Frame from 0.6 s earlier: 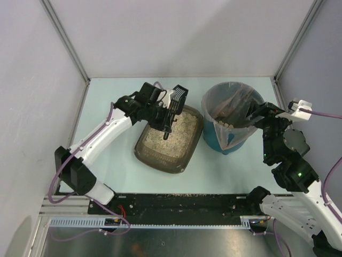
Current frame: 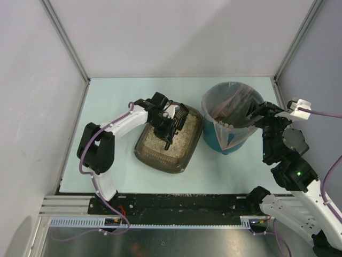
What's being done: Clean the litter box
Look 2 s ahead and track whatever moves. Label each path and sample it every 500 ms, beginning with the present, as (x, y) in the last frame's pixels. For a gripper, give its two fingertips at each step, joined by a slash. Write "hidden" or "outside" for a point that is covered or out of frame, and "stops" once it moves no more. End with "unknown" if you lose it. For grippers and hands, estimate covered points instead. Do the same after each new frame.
black slotted litter scoop: (178, 123) (178, 127) (176, 130) stops
robot's left gripper: (170, 143)/(171, 143) (169, 147)/(172, 147) (161, 144)/(174, 147) (157, 127)/(172, 132) (134, 98)/(153, 98)
robot's right gripper: (253, 98)/(271, 104) (250, 97)/(269, 102) (249, 97)/(268, 102) (254, 98)/(272, 104) (263, 98)/(283, 105)

